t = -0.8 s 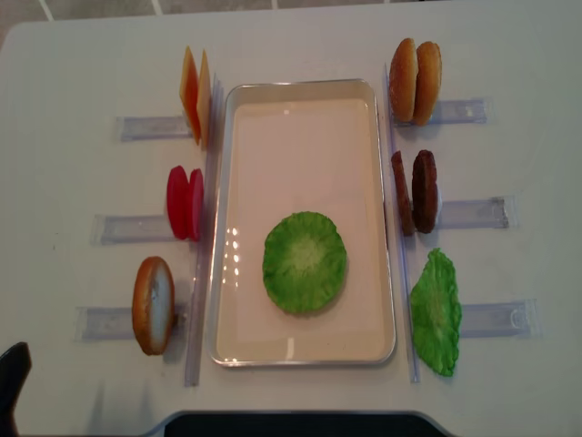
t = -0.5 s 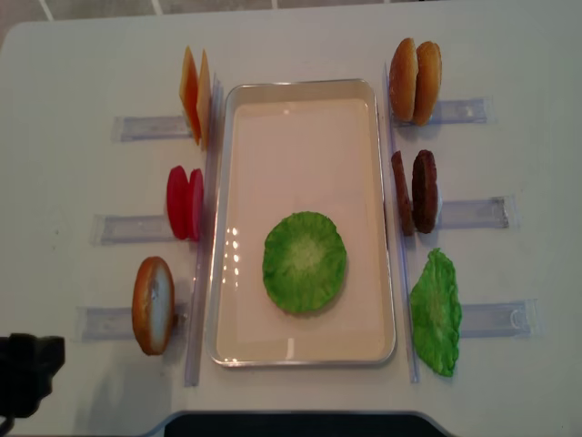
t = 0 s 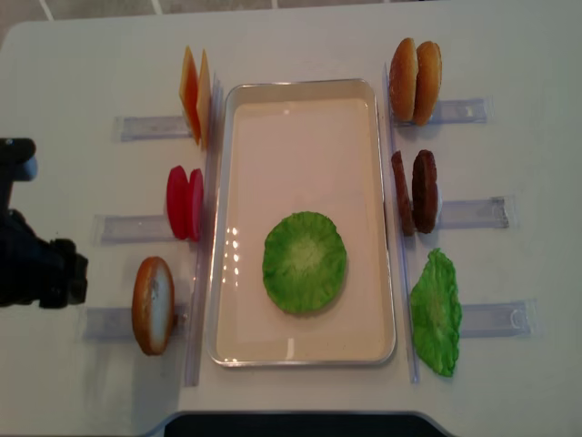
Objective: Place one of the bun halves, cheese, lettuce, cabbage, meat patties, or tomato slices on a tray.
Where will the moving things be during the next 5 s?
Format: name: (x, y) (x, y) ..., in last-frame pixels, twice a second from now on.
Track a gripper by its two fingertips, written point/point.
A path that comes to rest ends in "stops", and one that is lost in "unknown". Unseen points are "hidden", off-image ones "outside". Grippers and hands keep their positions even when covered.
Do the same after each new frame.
red tomato slice: (195, 205) (195, 205) (195, 205) (195, 205) (195, 205) (195, 205) (195, 205) (195, 205) (219, 199) (250, 196) (302, 232)
black robot gripper: (78, 301)/(25, 303) (97, 231)/(49, 232) (111, 175)/(64, 178) (118, 169)/(72, 176) (174, 184)/(129, 187) (210, 195)/(170, 196) (207, 200)/(180, 200) (203, 205)/(191, 204) (222, 200)/(213, 200) (248, 196)/(241, 197) (295, 233)/(290, 235)

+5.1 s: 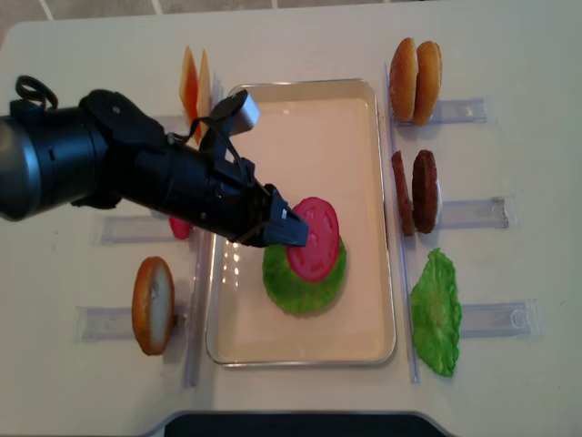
red tomato slice: (313, 239) (319, 252) (312, 261) (309, 263) (305, 264) stops
black robot gripper: (306, 239)/(300, 242) (313, 251)/(307, 253) (305, 260)/(300, 262) (302, 262)/(296, 264) (306, 263)/(288, 268) (290, 231)/(262, 234) (262, 182)/(230, 180) (185, 152)/(143, 150) (84, 162)/(29, 159) (51, 236)/(0, 233) (29, 344)/(0, 345)

